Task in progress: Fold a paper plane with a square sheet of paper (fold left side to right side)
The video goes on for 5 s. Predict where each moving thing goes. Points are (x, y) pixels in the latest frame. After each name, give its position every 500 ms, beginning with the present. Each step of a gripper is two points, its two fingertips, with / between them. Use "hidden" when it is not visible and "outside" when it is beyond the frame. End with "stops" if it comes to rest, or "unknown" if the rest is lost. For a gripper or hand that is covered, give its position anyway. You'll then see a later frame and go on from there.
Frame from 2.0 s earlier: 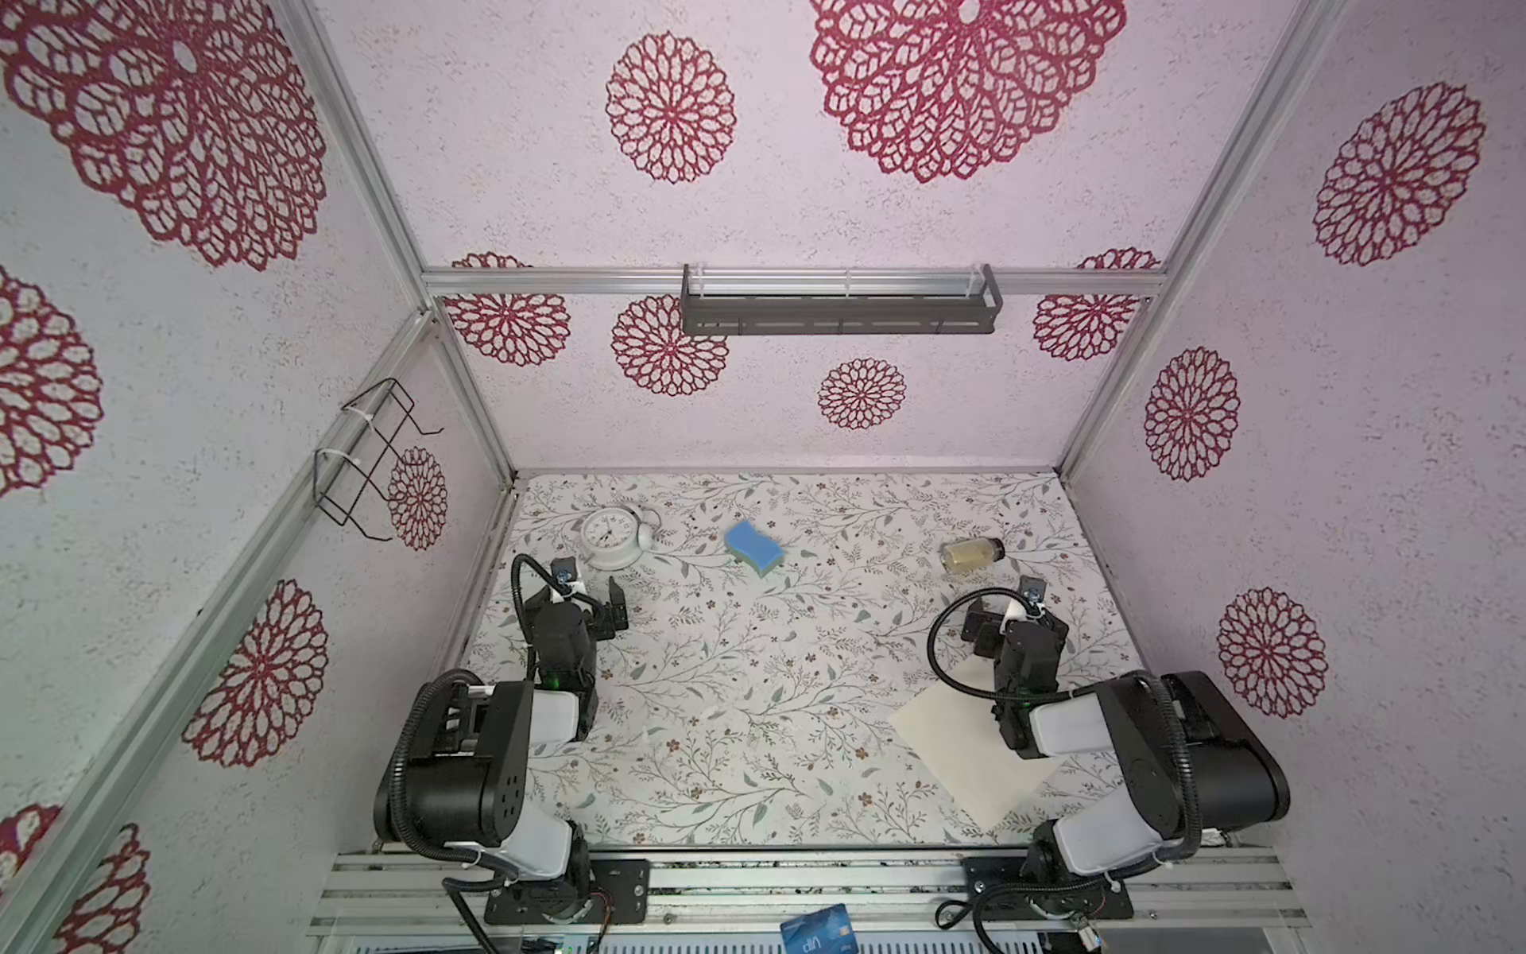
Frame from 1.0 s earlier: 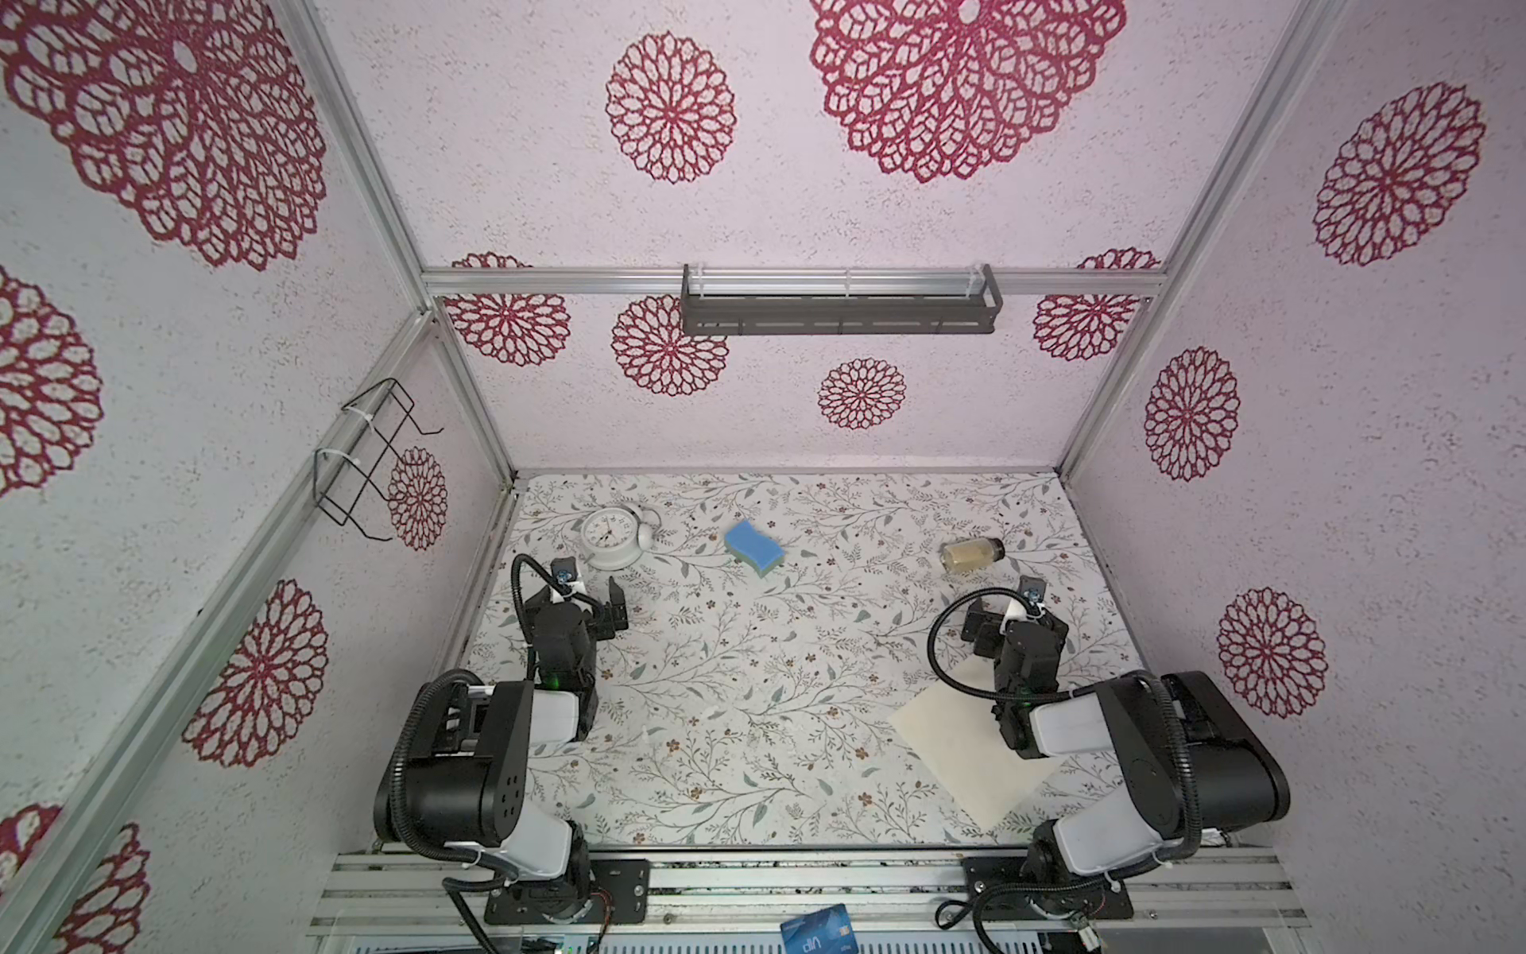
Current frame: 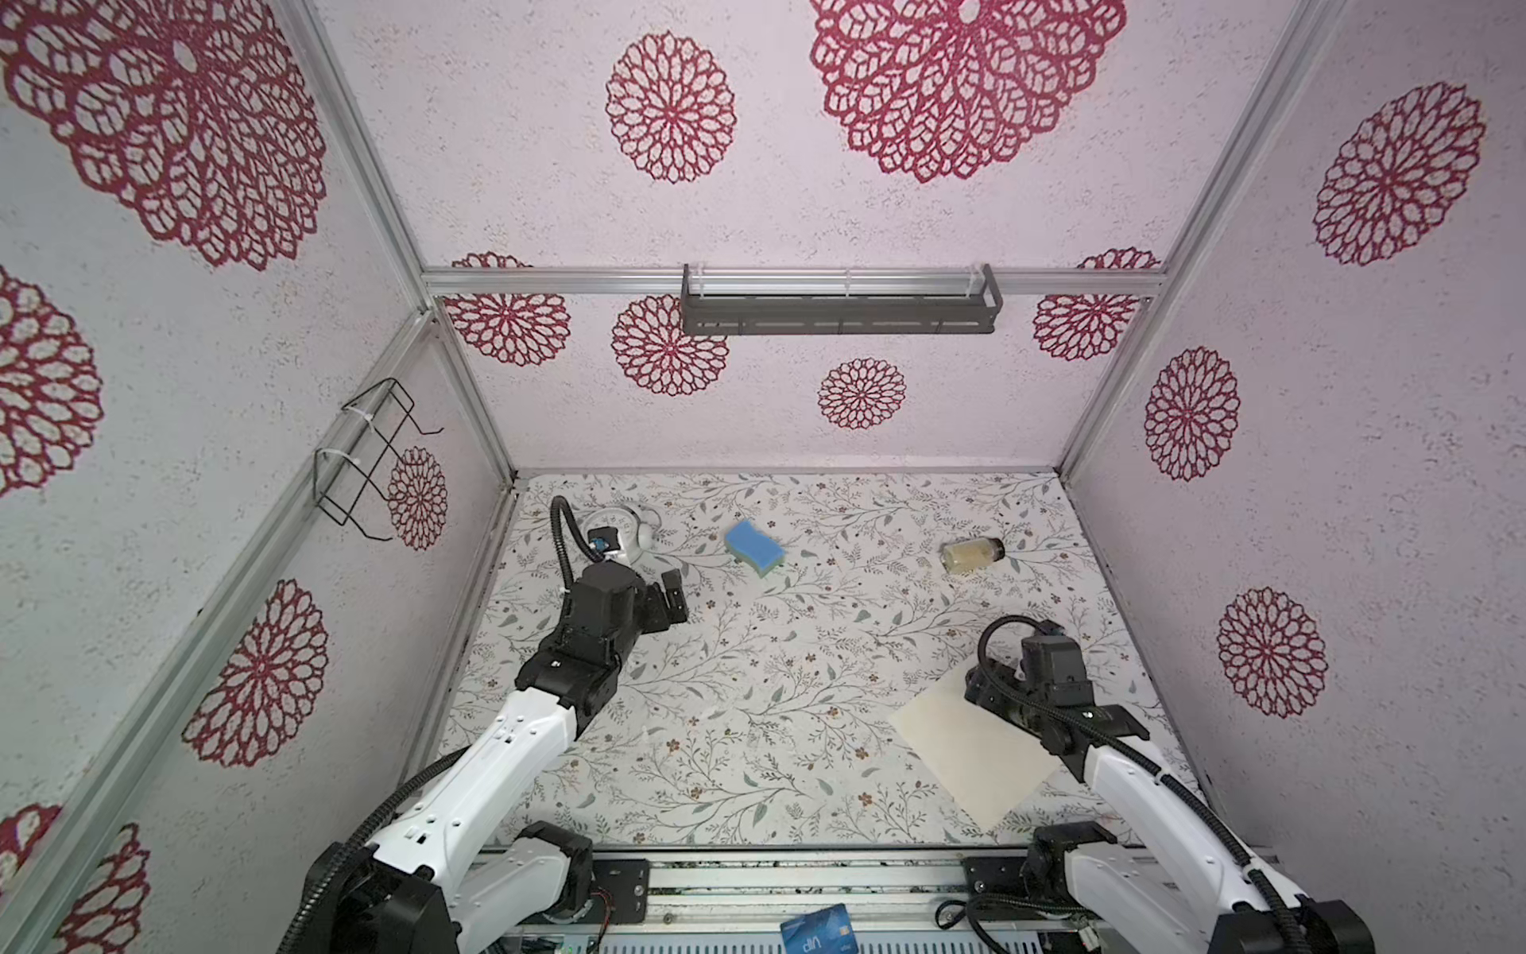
cream square sheet of paper: (982, 742) (927, 712) (872, 683) (863, 677) (861, 677) (857, 676) (854, 675) (854, 675) (839, 644) (813, 615) (806, 580)
left gripper: (632, 570)/(672, 570) (665, 587)/(697, 590) (699, 605)/(722, 609) (765, 608)/(781, 624) (794, 620)/(806, 639) (813, 635)/(821, 653) (831, 650)/(836, 667) (835, 656)/(839, 673) (789, 618)/(796, 644) (770, 596)/(763, 630) (787, 582)/(772, 613)
right gripper: (968, 677)/(975, 694) (911, 669)/(918, 684) (853, 660)/(860, 675) (893, 630)/(900, 642) (892, 628)/(898, 639) (875, 635)/(879, 646) (857, 643)/(860, 652) (854, 644)/(856, 653) (849, 615)/(849, 622) (818, 584)/(818, 589) (808, 551)/(808, 558)

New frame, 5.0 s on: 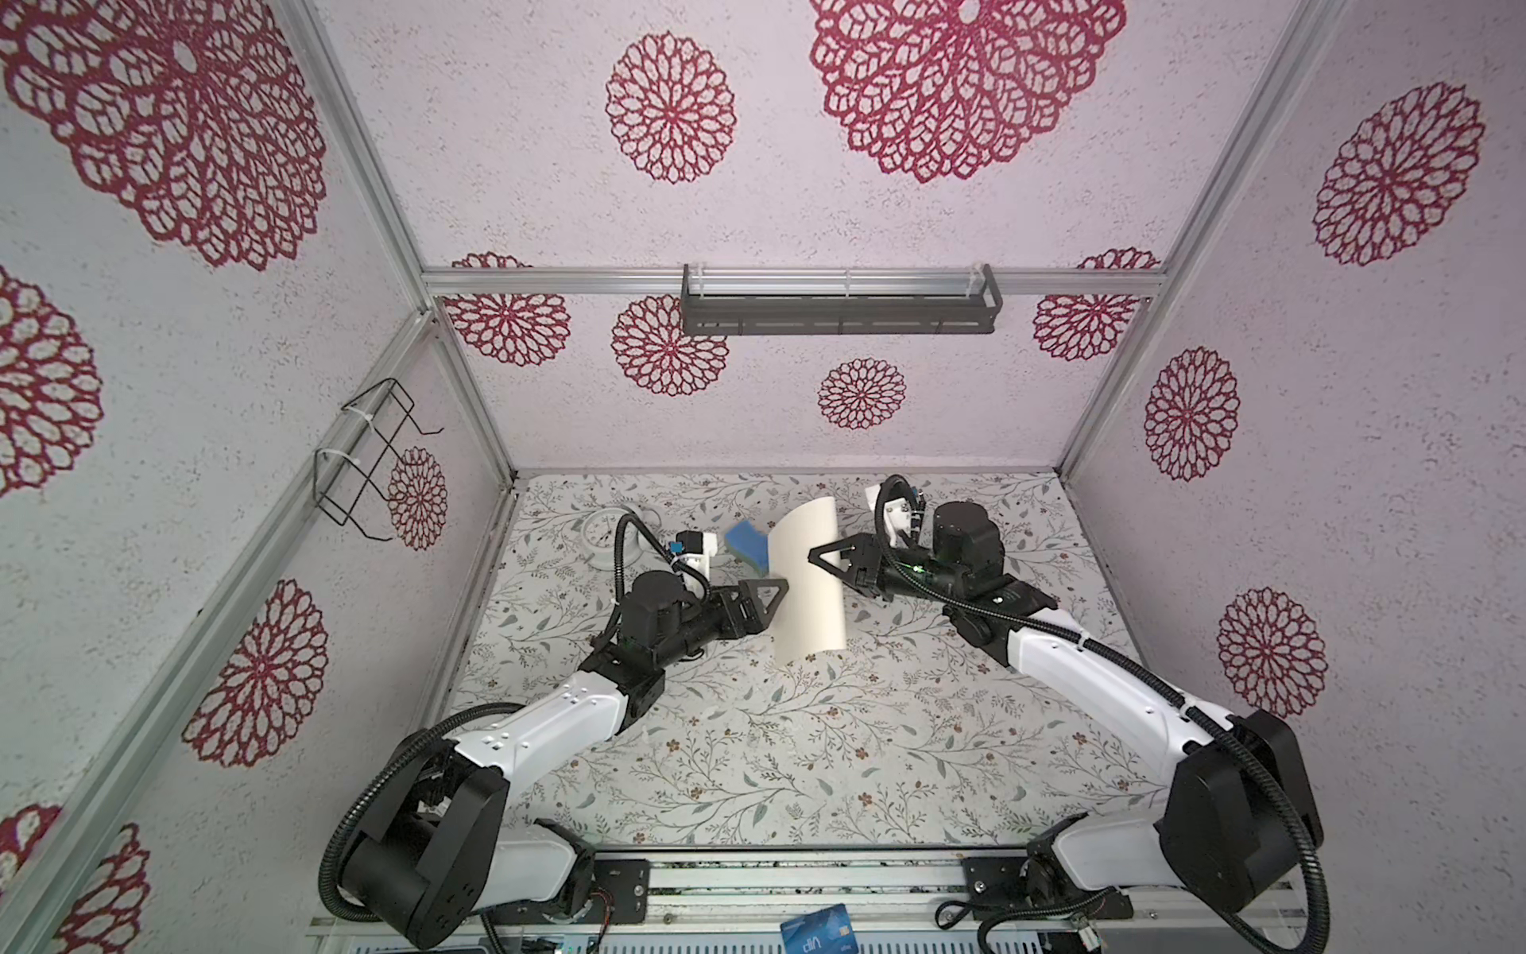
cream square sheet of paper: (806, 580) (801, 591) (799, 586) (797, 574) (790, 572) (788, 600) (775, 652) (768, 696) (761, 696) (780, 696) (780, 698)
left gripper: (787, 582)/(772, 613) (794, 584)/(787, 599) (774, 568)/(769, 583) (766, 565)/(761, 578) (769, 564)/(767, 573) (762, 581)/(760, 589) (745, 622)/(745, 631) (727, 658)/(730, 675) (725, 661)/(727, 677) (768, 651)/(768, 665) (778, 663)/(778, 677)
right gripper: (808, 551)/(808, 558) (813, 568)/(813, 572) (815, 558)/(815, 564) (807, 545)/(807, 551) (808, 545)/(808, 550) (827, 570)/(829, 576) (863, 606)/(869, 617) (832, 668)/(835, 675) (813, 673)/(815, 680) (811, 670)/(813, 677) (805, 659)/(807, 667)

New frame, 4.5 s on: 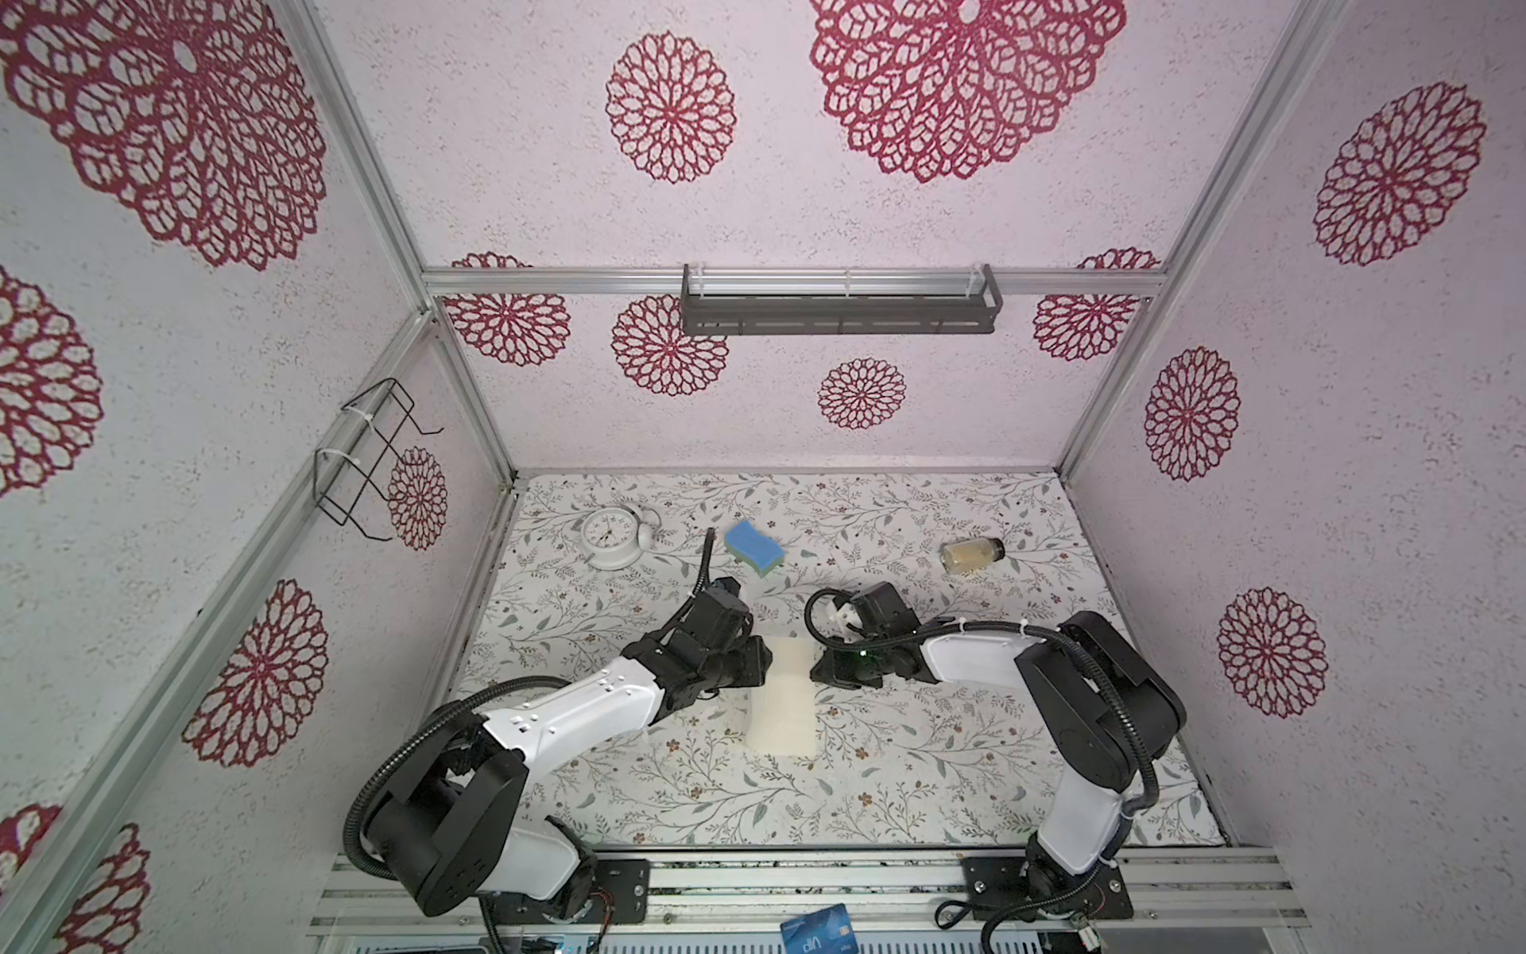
left gripper: (768, 651)/(768, 665) (778, 663)/(778, 677) (789, 675)/(789, 689) (791, 671)/(791, 686) (790, 675)/(789, 689) (793, 672)/(791, 686) (780, 658)/(778, 678) (764, 665)/(764, 682) (772, 677)/(772, 689) stops
right gripper: (811, 670)/(813, 677) (805, 659)/(807, 667) (799, 649)/(801, 656) (790, 648)/(795, 658) (793, 640)/(798, 650) (785, 651)/(790, 661) (794, 656)/(797, 663) (796, 656)/(799, 664) (796, 658)/(799, 665) (808, 659)/(811, 666) (817, 673)/(821, 680)

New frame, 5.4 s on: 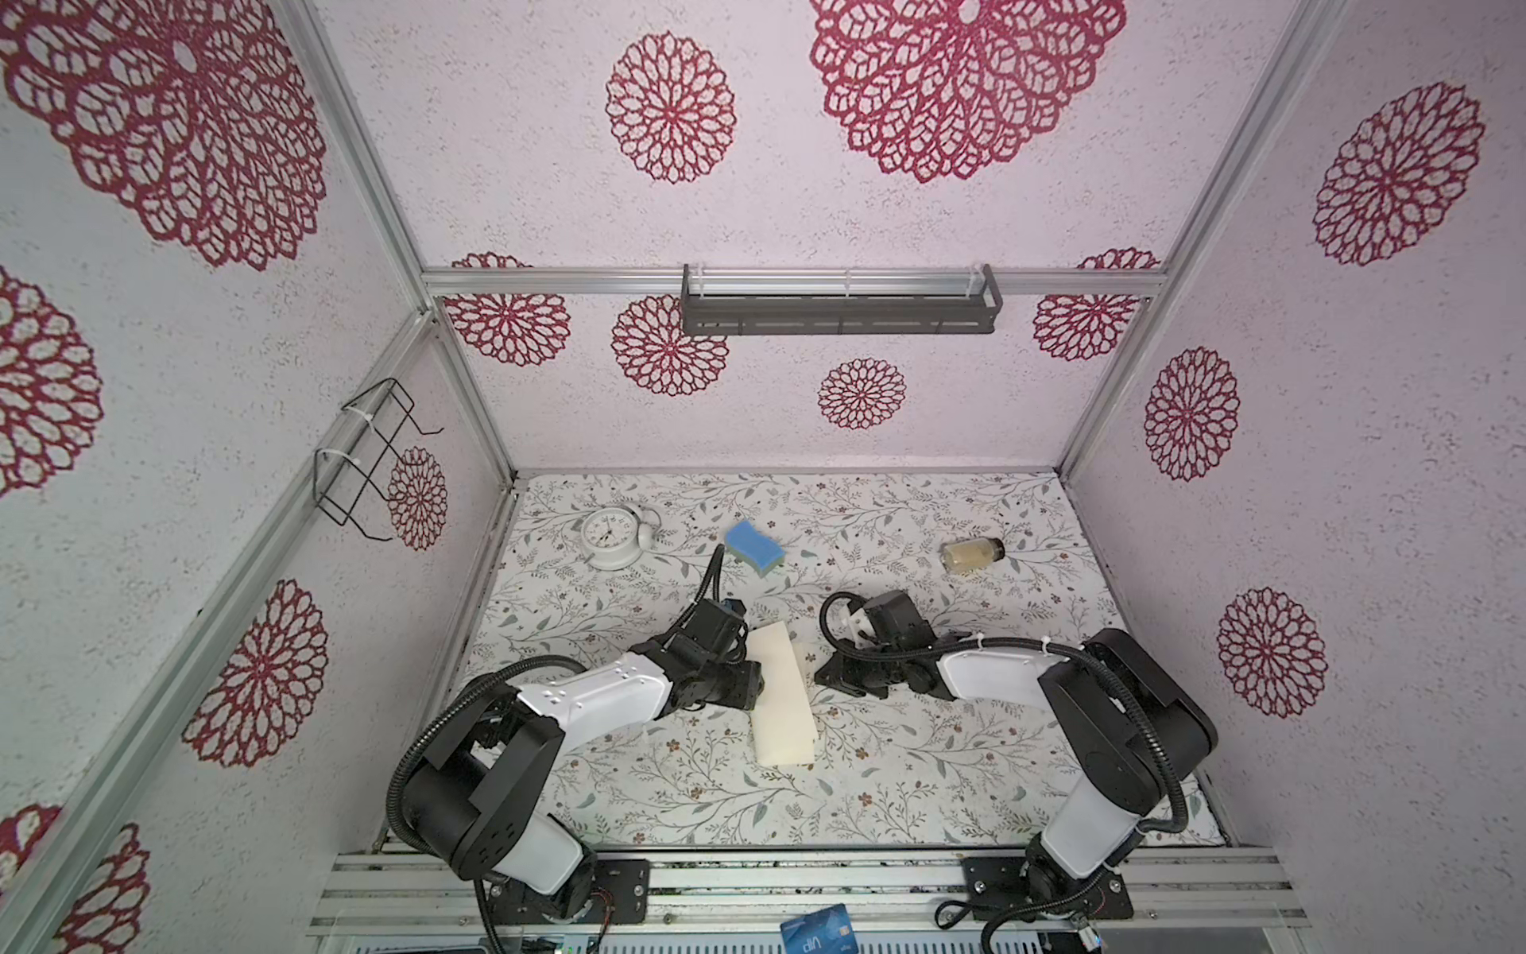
right gripper: (813, 675)/(815, 682) (794, 672)/(797, 679) (790, 667)/(793, 674) (788, 667)/(791, 674) (785, 682)/(787, 689) (784, 681)/(786, 688) (780, 677)/(783, 684) stops

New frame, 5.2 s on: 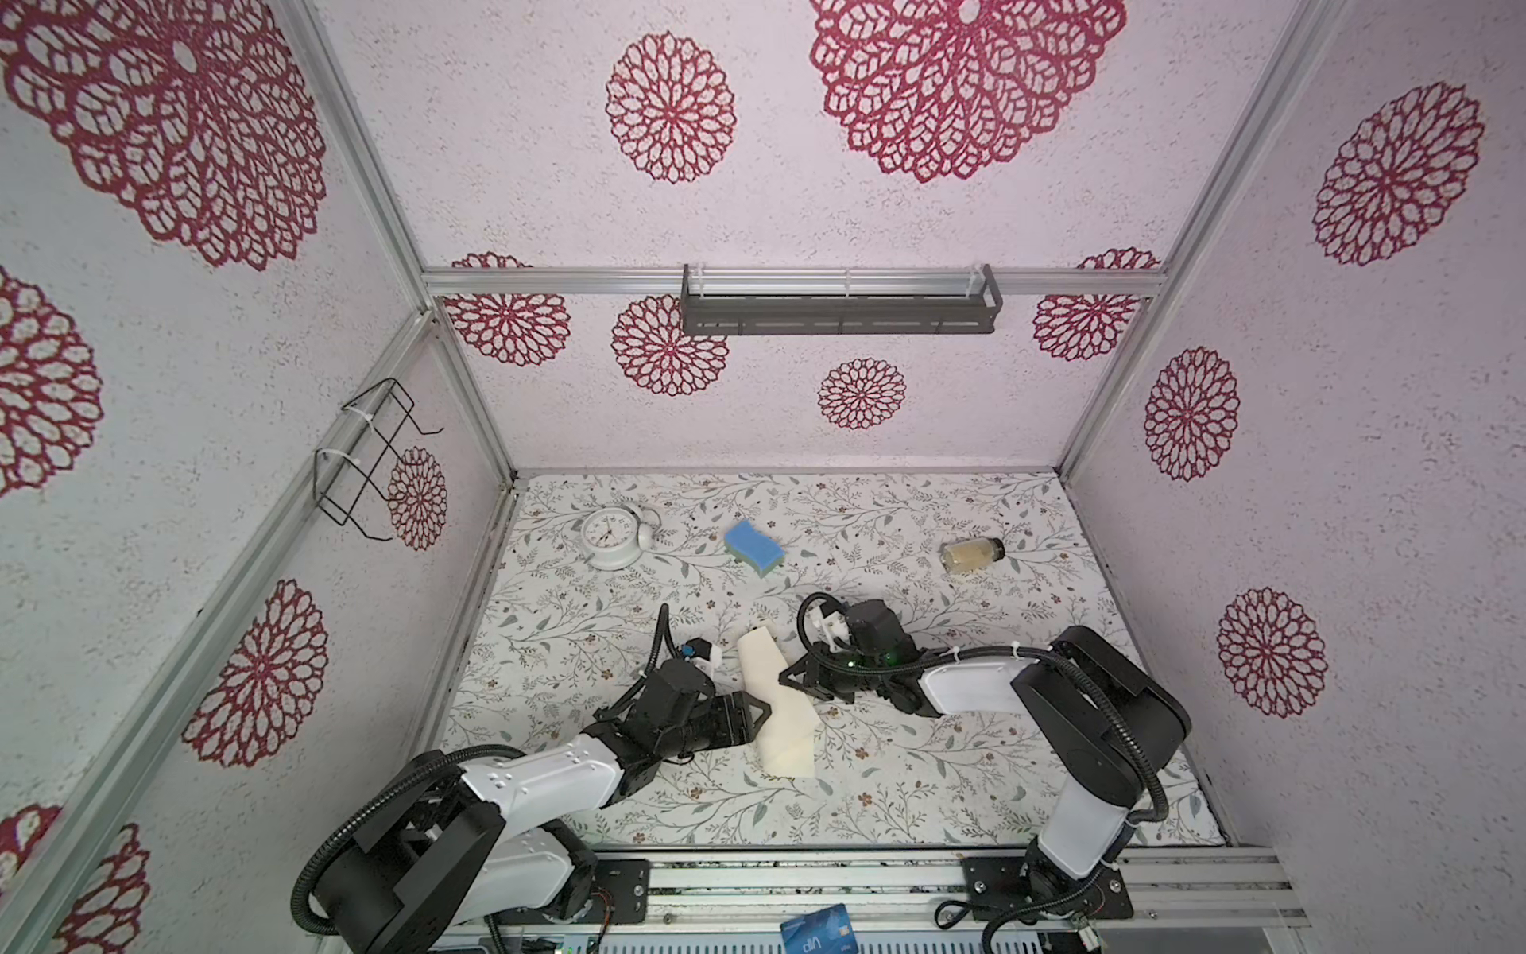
left gripper: (770, 706)/(768, 718) (758, 677)/(758, 689) (772, 682)/(772, 692) (768, 687)/(768, 699) (773, 691)/(772, 704) (779, 696)/(777, 710) (783, 699)/(781, 713) (787, 699)/(785, 713) (792, 701)/(787, 715) (793, 701)/(789, 715) (785, 688)/(783, 701)
right gripper: (777, 675)/(780, 682) (787, 687)/(789, 694) (787, 684)/(789, 692) (796, 665)/(799, 673) (802, 670)/(804, 677) (807, 675)/(810, 682) (811, 677)/(813, 684) (811, 677)/(813, 684) (811, 677)/(813, 684) (803, 685)/(805, 693) (796, 691)/(799, 698)

